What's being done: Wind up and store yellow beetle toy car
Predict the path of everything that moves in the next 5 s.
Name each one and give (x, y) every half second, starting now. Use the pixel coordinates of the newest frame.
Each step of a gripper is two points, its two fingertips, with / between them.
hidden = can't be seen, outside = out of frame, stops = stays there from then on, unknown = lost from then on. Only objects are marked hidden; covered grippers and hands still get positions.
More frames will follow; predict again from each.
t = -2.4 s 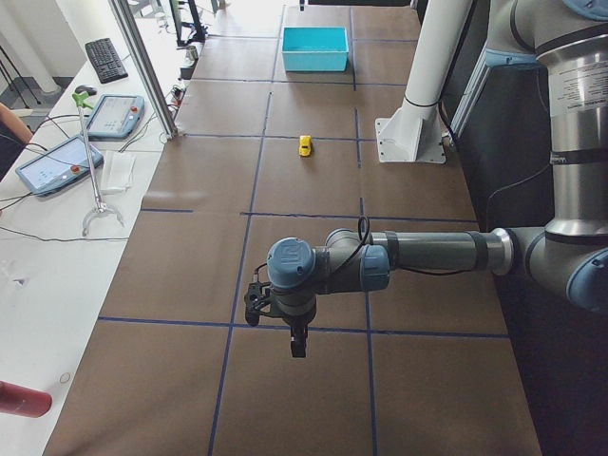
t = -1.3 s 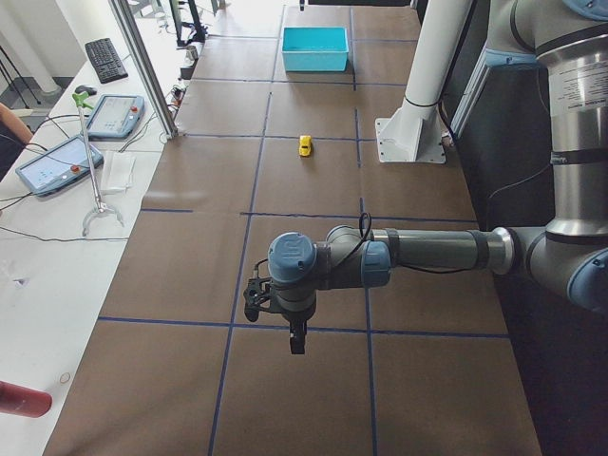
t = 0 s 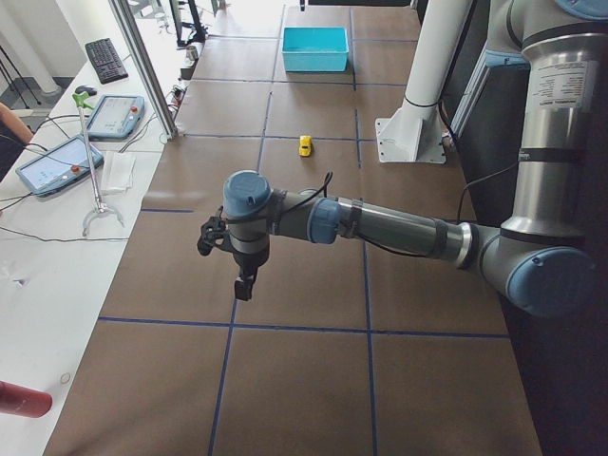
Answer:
robot's left gripper: (261, 313)/(269, 280) (231, 229)/(251, 207) (258, 157)/(281, 147) (281, 128)/(304, 121) (287, 120)/(310, 116) (297, 127)/(318, 124) (301, 132)/(321, 130) (295, 136)/(315, 136) stops

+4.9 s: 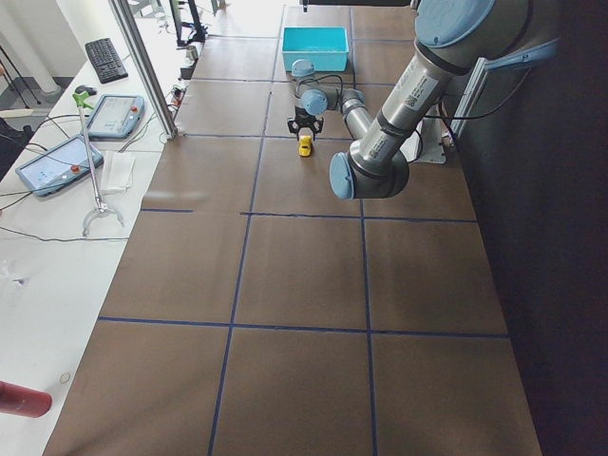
robot's left gripper: (298, 138)/(314, 138) (300, 139)/(312, 139) (301, 139)/(310, 138) (297, 128)/(306, 128) (294, 124)/(304, 124) (301, 127)/(310, 127) (308, 129)/(317, 129) (308, 131)/(317, 131) (310, 138)/(319, 138) (312, 146)/(321, 146) (311, 150)/(320, 150)

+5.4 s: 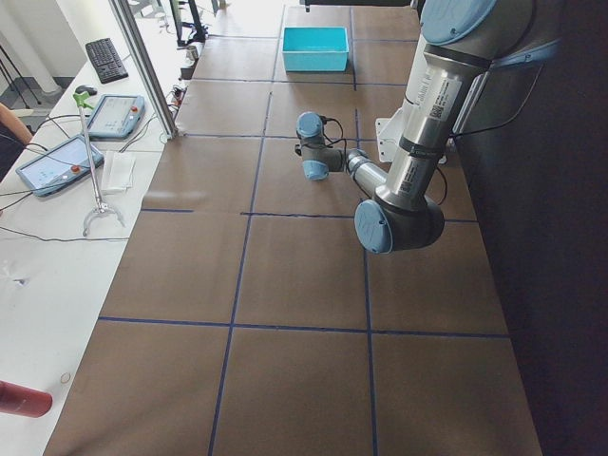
yellow beetle toy car: hidden (323, 99) (324, 90) (325, 77) stops
robot's left gripper: (307, 159)/(322, 160) (296, 172)/(319, 174) (286, 180)/(310, 180) (274, 191)/(299, 187) (266, 226)/(292, 216) (270, 296)/(291, 272) (290, 323)/(300, 290) (294, 321)/(298, 286) (294, 326)/(297, 292) (300, 338)/(302, 302) (301, 336)/(303, 300)
robot's right gripper: (307, 8)/(308, 0) (307, 8)/(308, 0) (307, 8)/(307, 0) (307, 8)/(307, 0) (304, 9)/(304, 1) (293, 6)/outside (290, 14)/(283, 9) (297, 26)/(286, 24) (306, 31)/(292, 30) (319, 46)/(301, 45) (329, 60)/(310, 59)

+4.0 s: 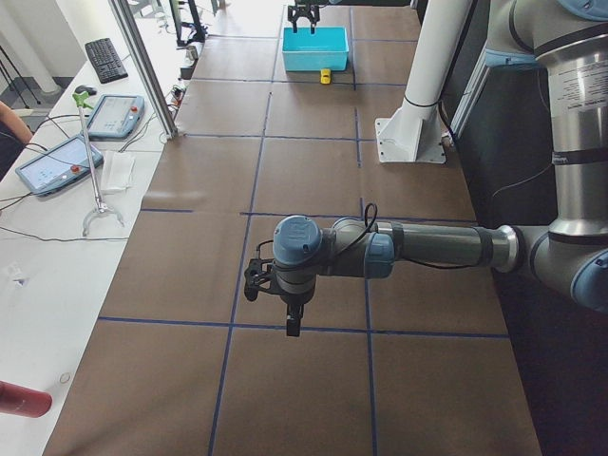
robot's left gripper: (294, 327)/(298, 292) (300, 337)/(302, 302) (301, 336)/(303, 300) (299, 336)/(302, 300) (298, 349)/(302, 312) (303, 358)/(305, 320) stops
robot's right gripper: (307, 31)/(292, 30) (320, 48)/(302, 46) (329, 61)/(310, 59) (326, 58)/(307, 56) (329, 61)/(311, 60) (331, 61)/(313, 62) (333, 63)/(315, 65) (334, 66)/(317, 68) stops

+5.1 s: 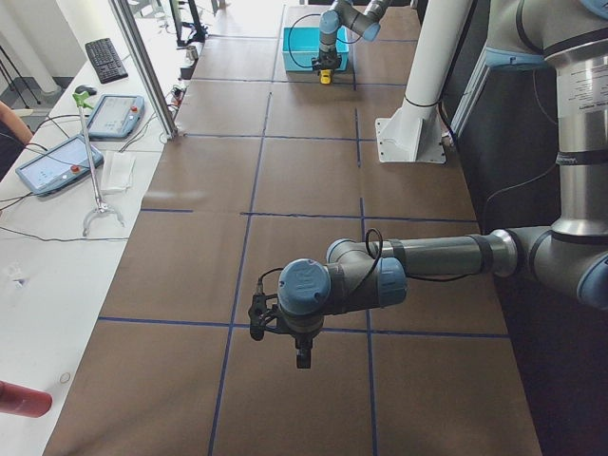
yellow beetle toy car: (325, 76) (324, 74) (321, 68) (314, 56) (315, 46) (317, 37) hidden hidden hidden hidden hidden
robot's left gripper: (305, 357)/(305, 318) (304, 356)/(305, 318) (304, 356)/(305, 318) (304, 356)/(305, 317) (304, 356)/(304, 317) (304, 357)/(305, 318) (304, 357)/(304, 318) (302, 356)/(303, 317) (295, 353)/(296, 314) (293, 346)/(296, 310) (294, 343)/(297, 307)
robot's right gripper: (332, 70)/(318, 72) (330, 72)/(321, 73) (327, 69)/(318, 70) (319, 57)/(309, 58) (317, 40)/(308, 41) (320, 31)/(311, 33) (322, 36)/(314, 37) (323, 39)/(314, 40) (324, 41)/(315, 42) (327, 39)/(310, 42) (311, 23)/(294, 22)

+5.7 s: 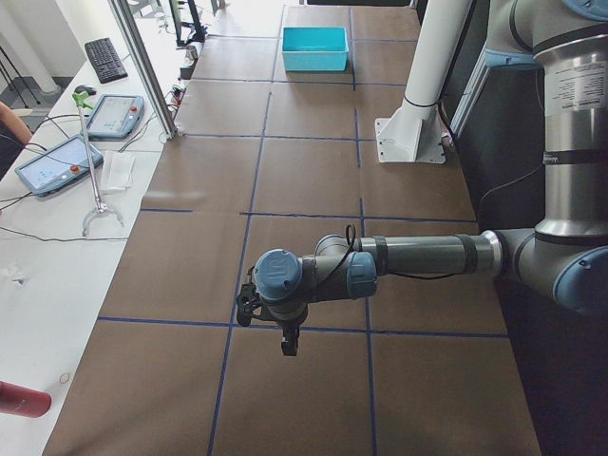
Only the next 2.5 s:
robot's right gripper: (307, 1)/outside outside outside stops

